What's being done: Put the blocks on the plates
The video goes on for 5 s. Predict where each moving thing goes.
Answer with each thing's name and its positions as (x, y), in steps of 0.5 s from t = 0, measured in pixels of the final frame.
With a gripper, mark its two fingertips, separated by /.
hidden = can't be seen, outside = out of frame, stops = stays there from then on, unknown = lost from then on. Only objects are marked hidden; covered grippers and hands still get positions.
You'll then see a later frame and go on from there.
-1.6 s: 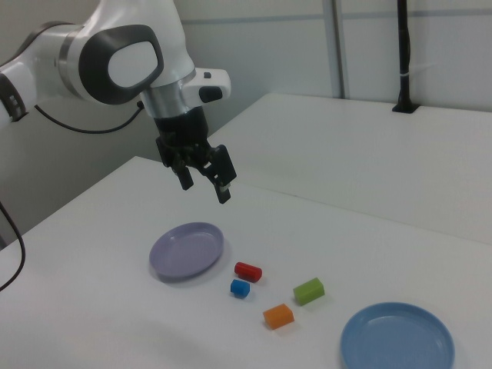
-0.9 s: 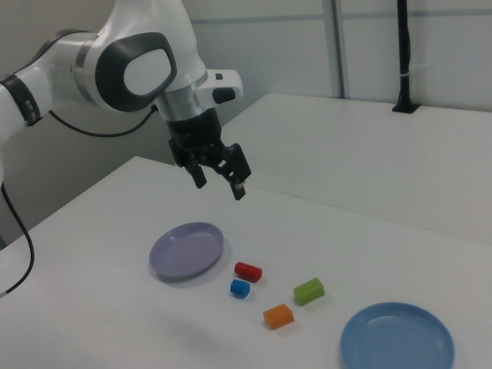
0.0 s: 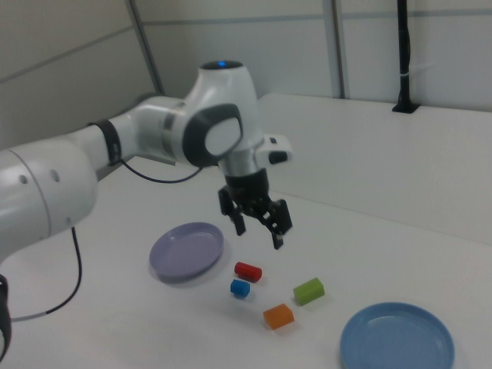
green block: (309, 291) (309, 292) (309, 292) (309, 292) (321, 282) (337, 295) (354, 325) (369, 351) stops
gripper: (278, 247)/(244, 235) (312, 296)/(285, 274) (311, 297)/(296, 284) (313, 299)/(297, 287) (316, 287)/(306, 280) (356, 302)/(344, 295) (382, 342)/(367, 334) (381, 356)/(363, 345) (347, 330)/(313, 304) (289, 322)/(263, 300) (286, 328)/(272, 316)

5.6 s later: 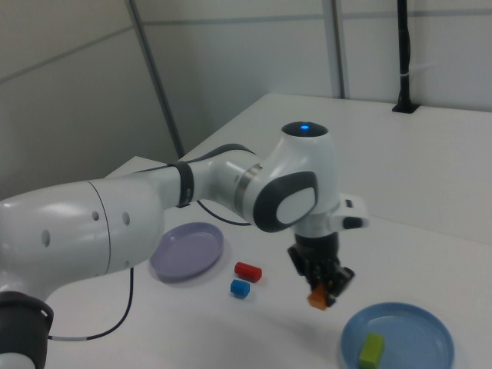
orange block: (323, 295) (354, 315) (385, 335) (399, 343) stops
red cylinder block: (248, 271) (248, 271) (248, 271) (248, 271) (248, 271) (248, 271) (248, 271) (246, 270) (228, 261) (211, 253) (196, 245)
gripper: (326, 303)/(314, 295) (395, 320)/(381, 313) (408, 346)/(393, 338) (417, 331)/(383, 315) (326, 262)/(291, 251) (268, 267)/(236, 260) (260, 276)/(229, 268) (259, 278)/(236, 271) (254, 252)/(233, 246) (202, 244)/(182, 241) (206, 249)/(186, 246)

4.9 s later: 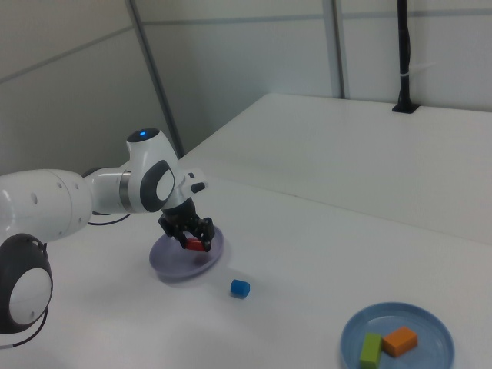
blue block: (240, 288) (240, 288) (240, 288) (240, 288) (219, 276) (198, 265) (178, 253) (184, 255) (190, 258) (197, 261) (197, 261)
gripper: (208, 249)/(188, 247) (210, 244)/(182, 239) (248, 263)/(217, 258) (255, 291)/(224, 285) (251, 295)/(233, 292) (230, 259)/(216, 258) (186, 258)/(174, 258) (188, 262)/(174, 262) (198, 252)/(169, 251) (227, 229)/(198, 226) (225, 219)/(195, 210)

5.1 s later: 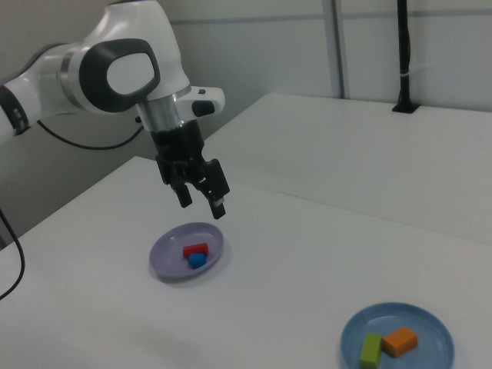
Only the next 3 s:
gripper: (220, 216)/(190, 206) (225, 212)/(194, 201) (234, 204)/(203, 192) (235, 207)/(204, 194) stops

